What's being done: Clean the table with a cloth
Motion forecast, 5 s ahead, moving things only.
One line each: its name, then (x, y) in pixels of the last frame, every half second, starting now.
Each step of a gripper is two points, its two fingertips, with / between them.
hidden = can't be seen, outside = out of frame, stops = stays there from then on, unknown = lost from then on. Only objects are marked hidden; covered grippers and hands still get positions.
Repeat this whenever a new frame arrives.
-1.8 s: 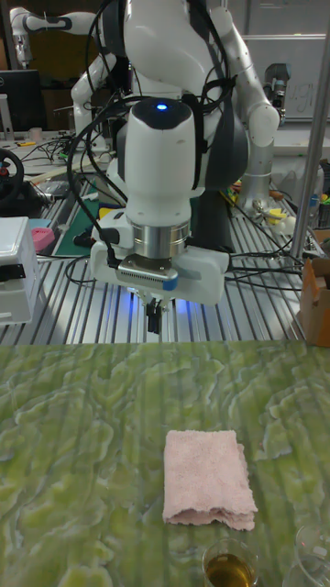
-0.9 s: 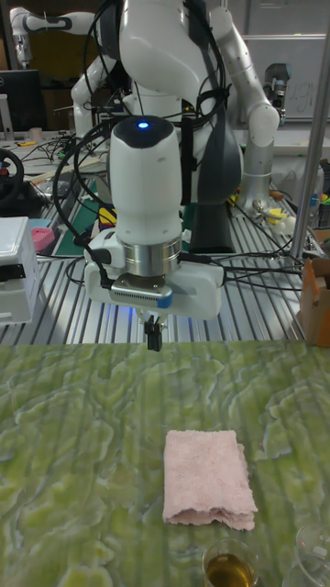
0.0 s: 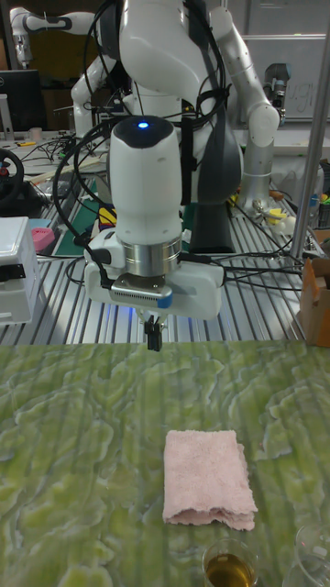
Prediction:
robot gripper: (151, 349)/(157, 351) (156, 361)/(162, 362) (157, 371)/(168, 373) (154, 378)/(176, 384) (150, 385)/(184, 394) (147, 392)/(192, 404) (145, 399)/(197, 413) (147, 414)/(199, 428) (148, 420)/(201, 434) (149, 424)/(202, 438) (155, 440)/(207, 454)

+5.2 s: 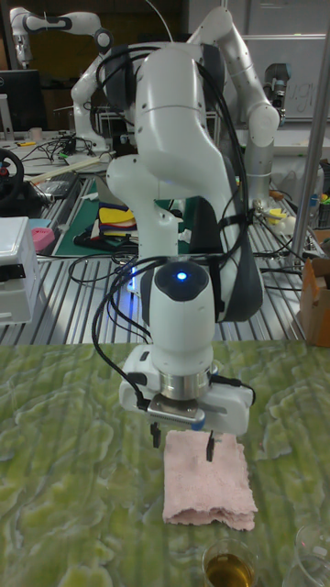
pink cloth: (207, 479) (207, 479) (208, 480) (209, 481) (208, 483) (207, 485) (206, 486) (202, 487) (178, 490) (160, 492) (140, 494)
robot gripper: (157, 447)/(209, 461) (159, 459)/(211, 473) (161, 469)/(213, 483) (163, 469)/(214, 485) (172, 472)/(206, 482) (182, 474)/(199, 479) (184, 475)/(198, 478) (181, 476)/(192, 479) (158, 478)/(169, 481) (140, 481)/(151, 483) (119, 484)/(131, 486)

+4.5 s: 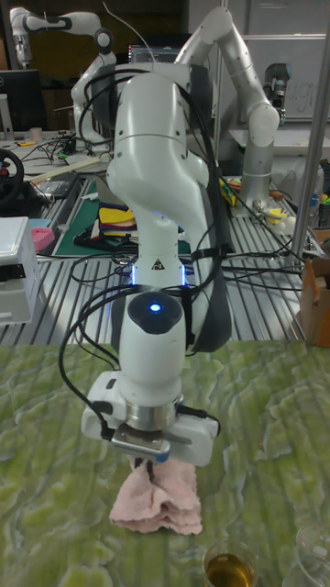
pink cloth: (160, 492) (140, 494) (121, 497) (108, 498) (103, 498) (98, 498) (96, 499) (95, 500) (87, 502) (77, 504) (75, 504)
robot gripper: (140, 481)/(151, 483) (119, 484)/(131, 486) (98, 487)/(111, 489) (85, 489)/(97, 490) (80, 488)/(92, 490) (75, 488)/(87, 489) (73, 488)/(85, 490) (73, 489)/(85, 491) (65, 491)/(78, 493) (56, 492)/(69, 495) (55, 492)/(67, 495)

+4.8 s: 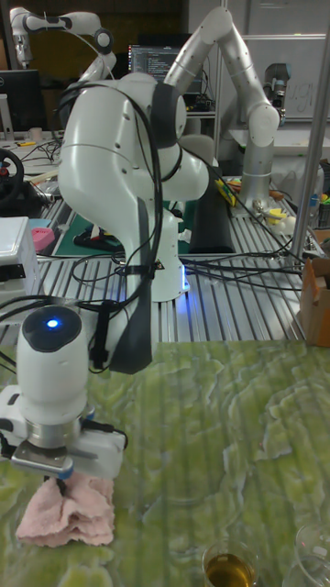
pink cloth: (72, 506) (80, 503) (89, 500) (95, 497) (114, 493) (125, 484) (135, 476) (134, 474) (134, 471) stops
robot gripper: (51, 493)/(63, 496) (62, 490)/(73, 494) (72, 488)/(83, 491) (80, 485)/(91, 489) (99, 480)/(110, 484) (111, 469)/(122, 473) (122, 457)/(133, 461) (114, 454)/(140, 464) (105, 451)/(149, 467) (101, 438)/(149, 456) (97, 419)/(147, 437)

